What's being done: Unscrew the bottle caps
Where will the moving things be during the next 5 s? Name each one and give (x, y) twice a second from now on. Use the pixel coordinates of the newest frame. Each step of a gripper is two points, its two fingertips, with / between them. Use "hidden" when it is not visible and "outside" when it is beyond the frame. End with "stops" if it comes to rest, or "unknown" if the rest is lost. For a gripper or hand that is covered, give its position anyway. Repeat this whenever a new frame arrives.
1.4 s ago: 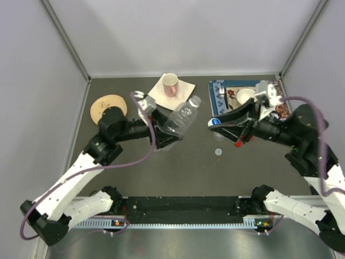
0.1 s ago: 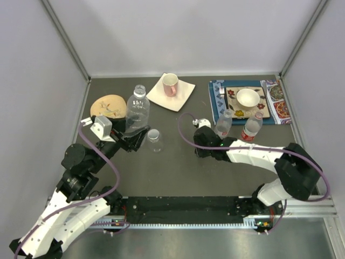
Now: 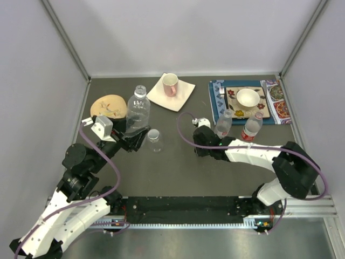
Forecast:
clear plastic bottle: (138, 112) (139, 113) (140, 114) (143, 113) (151, 110) (177, 116) (177, 118) (180, 117) (190, 111) (195, 112) (198, 116)
robot's left gripper: (139, 117)/(150, 125) (140, 118)/(151, 127) (141, 118)/(151, 127) (141, 118)/(152, 127) (153, 114)/(163, 124) (174, 121)/(181, 132) (175, 122)/(181, 134) (171, 119)/(180, 134) (135, 112)/(154, 123) (130, 118)/(149, 128) (134, 122)/(152, 131)
robot's right gripper: (197, 150)/(201, 149) (195, 148)/(198, 147) (191, 150)/(201, 148) (184, 132)/(197, 128) (200, 95)/(217, 91) (187, 106)/(198, 96) (182, 104)/(188, 99) (184, 103)/(187, 100) (199, 94)/(204, 92) (196, 98)/(202, 96) (196, 104)/(201, 103)

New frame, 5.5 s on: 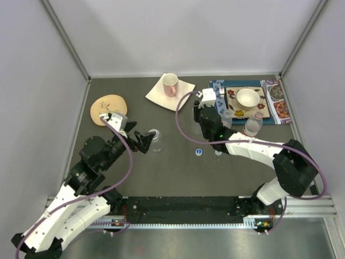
clear wide-mouth jar: (155, 141) (155, 141) (155, 141) (155, 141) (155, 141) (155, 141) (155, 141) (155, 141) (155, 141) (158, 137) (170, 107)
silver jar lid: (154, 134) (154, 134) (154, 134) (154, 134) (154, 134) (154, 134) (154, 134) hidden hidden hidden (179, 98)
robot's left gripper: (137, 123)/(155, 132) (138, 122)/(156, 131) (139, 122)/(157, 132) (139, 122)/(157, 132) (139, 122)/(157, 131) (117, 125)/(138, 124) (102, 139)/(123, 134) (103, 140)/(124, 135) (102, 140)/(123, 136) (100, 140)/(121, 135) (106, 109)/(127, 109)
robot's right gripper: (197, 105)/(203, 105) (196, 109)/(206, 107) (196, 109)/(208, 107) (195, 108)/(207, 106) (191, 103)/(206, 100) (167, 121)/(181, 111) (147, 142)/(161, 130) (146, 141)/(161, 130) (148, 143)/(162, 134) (150, 139)/(161, 131) (169, 105)/(183, 96)

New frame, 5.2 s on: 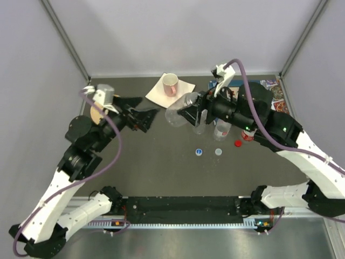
clear wide-mouth jar: (182, 110) (181, 117) (181, 124) (178, 119) (178, 119) (179, 120) (180, 119) (180, 117) (178, 115) (176, 114) (175, 116)
silver jar lid: (192, 100) (191, 105) (190, 111) (189, 107) (189, 107) (189, 108) (191, 107) (191, 104) (188, 102) (185, 101) (183, 103)
robot's left gripper: (142, 98)/(158, 106) (176, 112)/(175, 131) (181, 117)/(178, 134) (186, 127)/(185, 145) (185, 124)/(186, 142) (184, 124)/(186, 139) (180, 117)/(186, 133) (180, 116)/(191, 131) (175, 114)/(189, 128) (172, 113)/(186, 126) (171, 113)/(185, 127)
robot's right gripper: (179, 110)/(192, 101) (193, 123)/(201, 112) (181, 126)/(187, 118) (177, 121)/(183, 112) (177, 121)/(183, 112) (178, 122)/(183, 113) (181, 111)/(192, 101) (188, 90)/(202, 86) (182, 92)/(195, 89) (178, 99)/(190, 96) (178, 100)/(185, 97)

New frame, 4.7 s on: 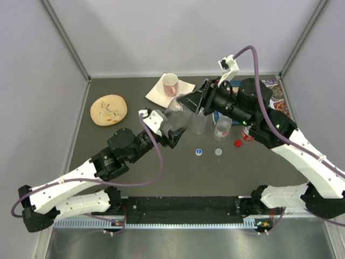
clear wide-mouth jar: (176, 114) (174, 118) (175, 133) (176, 142) (178, 137) (179, 129) (177, 121) (176, 116) (175, 113) (172, 118) (173, 132)
silver jar lid: (184, 101) (182, 105) (186, 122) (189, 135) (191, 129) (191, 119) (187, 110) (184, 104) (183, 100) (179, 106) (184, 122)
robot's left gripper: (172, 113)/(186, 126) (173, 117)/(185, 132) (187, 138)/(180, 155) (187, 151)/(174, 165) (186, 144)/(179, 161) (185, 133)/(184, 150) (179, 119)/(190, 135) (171, 114)/(185, 126) (168, 113)/(184, 125) (168, 115)/(182, 128) (184, 134)/(180, 153)
robot's right gripper: (180, 98)/(187, 96) (177, 105)/(183, 100) (184, 130)/(182, 116) (188, 144)/(183, 128) (188, 141)/(185, 123) (184, 123)/(191, 102) (188, 94)/(204, 90) (175, 97)/(192, 95) (177, 97)/(186, 96) (173, 102)/(180, 97) (180, 127)/(179, 113)

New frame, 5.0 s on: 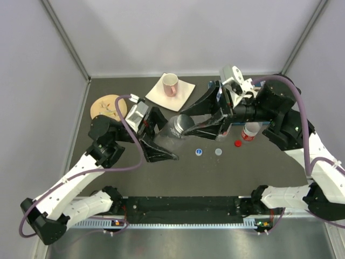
clear wide-mouth jar: (173, 133) (173, 144) (179, 133) (177, 118) (175, 115) (172, 113) (170, 112) (171, 117) (173, 127) (175, 137) (176, 142)
silver jar lid: (184, 124) (185, 139) (192, 126) (188, 107) (183, 103) (180, 101) (177, 100) (178, 105) (184, 117) (187, 129) (191, 138)
robot's left gripper: (185, 137)/(179, 156) (184, 155)/(170, 172) (188, 136)/(183, 153) (177, 117)/(186, 135) (168, 111)/(182, 124) (168, 111)/(182, 124) (165, 111)/(179, 124) (170, 113)/(181, 128) (185, 130)/(180, 147) (185, 145)/(173, 160) (184, 149)/(172, 164)
robot's right gripper: (182, 132)/(180, 117) (189, 151)/(183, 138) (189, 121)/(192, 96) (185, 94)/(200, 86) (175, 96)/(190, 92) (175, 98)/(184, 95) (173, 98)/(181, 96) (171, 101)/(179, 96) (180, 120)/(182, 108) (187, 141)/(183, 125) (189, 149)/(184, 133)

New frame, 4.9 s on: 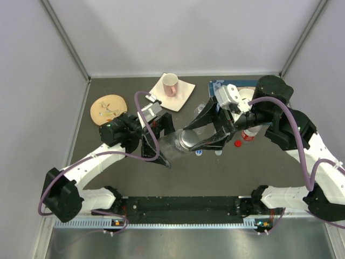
clear wide-mouth jar: (176, 145) (177, 132) (167, 113) (128, 110) (113, 111) (113, 113) (114, 114) (118, 115) (139, 120) (161, 125) (166, 127)
silver jar lid: (189, 139) (198, 134) (204, 129) hidden hidden (174, 156) stops
robot's left gripper: (184, 150)/(171, 164) (187, 138)/(180, 152) (169, 119)/(177, 130) (123, 111)/(139, 116) (112, 116)/(129, 120) (113, 118)/(130, 121) (114, 119)/(131, 122) (115, 119)/(131, 123) (140, 118)/(154, 125) (172, 130)/(177, 143) (172, 130)/(176, 144)
robot's right gripper: (189, 148)/(184, 133) (197, 142)/(195, 125) (201, 133)/(206, 121) (182, 152)/(189, 144) (169, 156)/(176, 150) (170, 154)/(177, 149) (169, 154)/(177, 150) (158, 143)/(171, 134) (180, 112)/(197, 101) (168, 124)/(181, 110) (167, 121)/(181, 110)

